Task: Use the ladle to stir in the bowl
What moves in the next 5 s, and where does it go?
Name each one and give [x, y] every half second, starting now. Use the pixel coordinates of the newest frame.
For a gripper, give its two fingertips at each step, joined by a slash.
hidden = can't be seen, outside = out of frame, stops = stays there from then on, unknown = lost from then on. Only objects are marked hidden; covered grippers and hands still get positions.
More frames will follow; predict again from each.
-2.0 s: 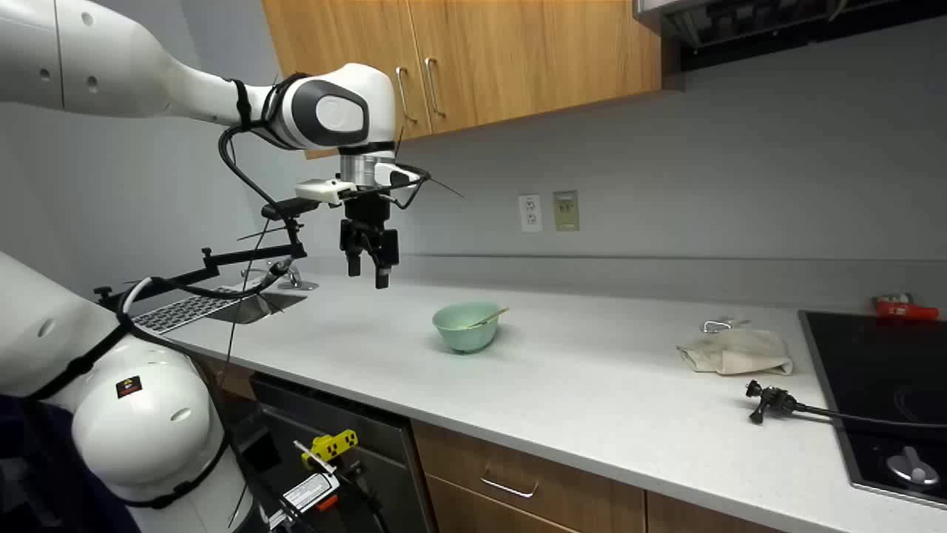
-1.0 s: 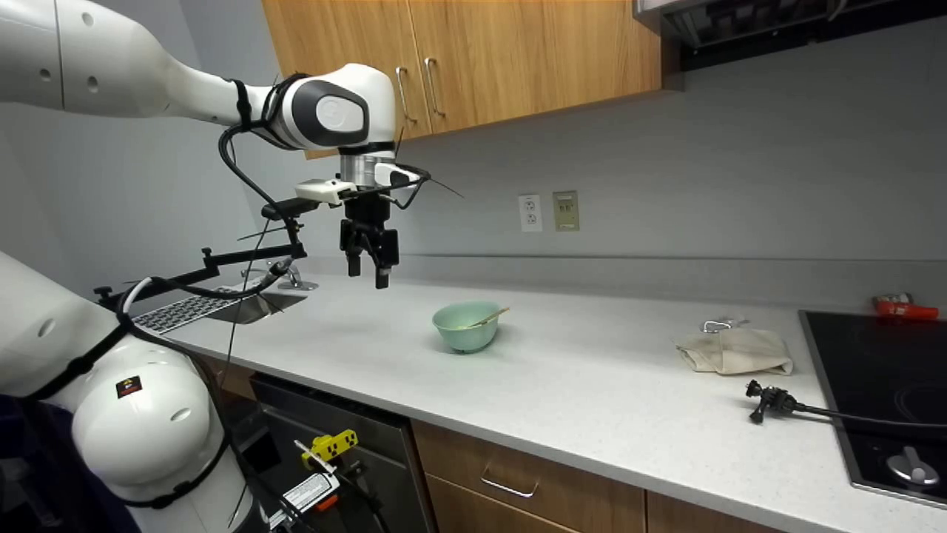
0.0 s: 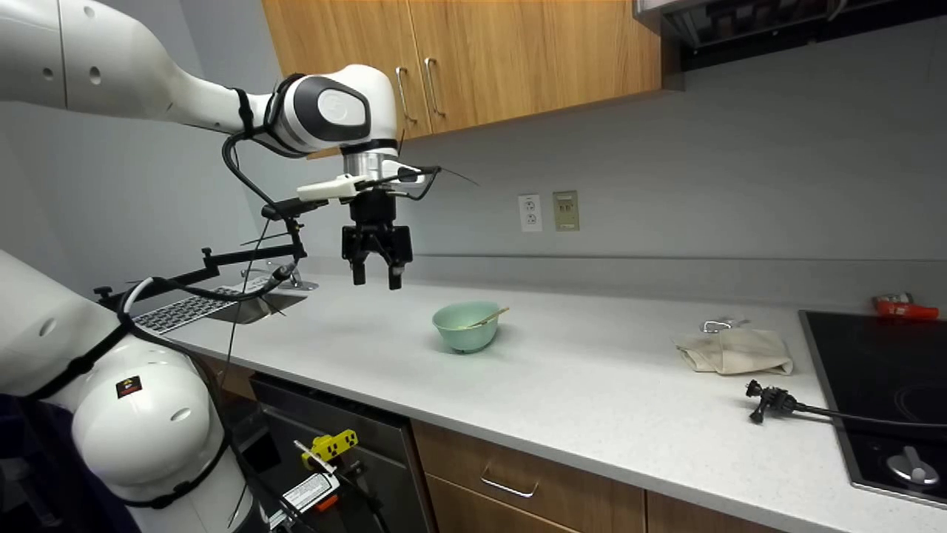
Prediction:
gripper: [396, 288]/[363, 285] [405, 289]/[368, 290] [422, 286]/[380, 292] [437, 280]/[391, 287] [441, 280]/[394, 287] [461, 272]/[414, 278] [464, 279]/[415, 285] [490, 276]/[442, 285] [503, 274]/[462, 287] [503, 273]/[463, 286] [509, 286]/[470, 299]

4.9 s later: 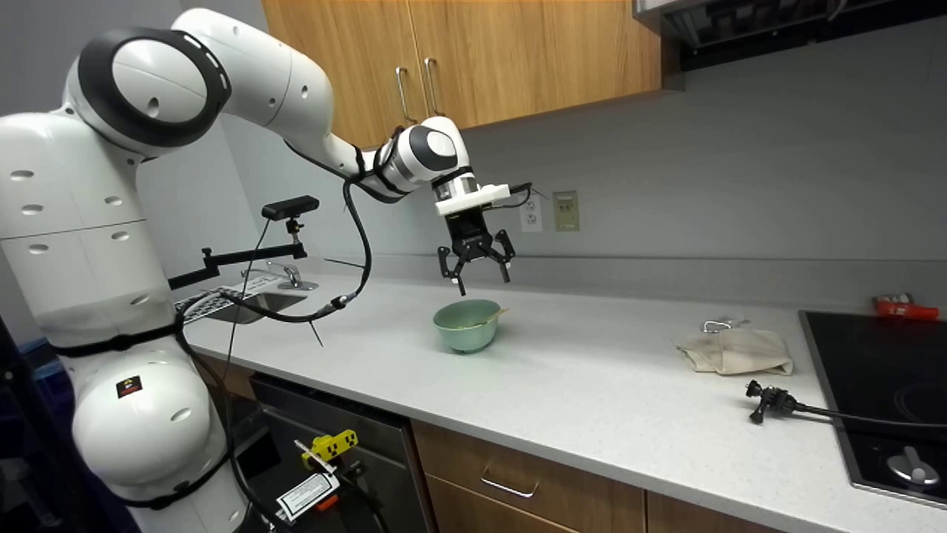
wooden ladle: [475, 323] [475, 323] [475, 323] [479, 322] [484, 320] [484, 315] [485, 307] [489, 298] stops
gripper: [507, 282]/[467, 294] [512, 298]/[472, 309] [515, 309]/[474, 319] [514, 315]/[481, 323] [505, 323]/[496, 325] [505, 318]/[498, 320] [492, 294]/[485, 296] [506, 273]/[499, 275] [516, 282]/[509, 284] [510, 278]/[503, 281] [503, 269]/[495, 271]

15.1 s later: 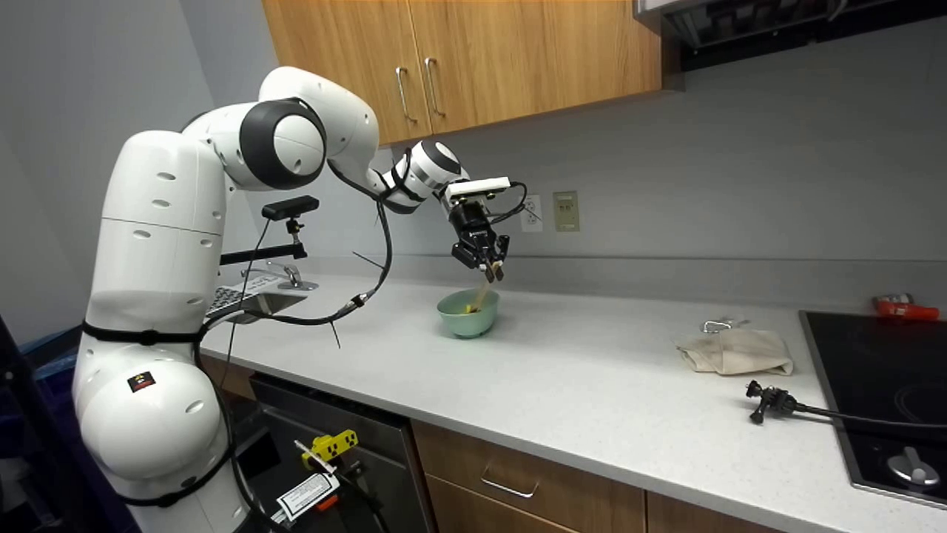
gripper: [501, 277]/[495, 279] [500, 278]/[494, 279] [506, 276]/[491, 279] [514, 266]/[479, 274] [509, 269]/[470, 276] [495, 279]/[453, 282] [478, 295]/[435, 297] [462, 282]/[418, 288] [468, 255]/[427, 265] [473, 237]/[436, 251] [462, 232]/[427, 248]

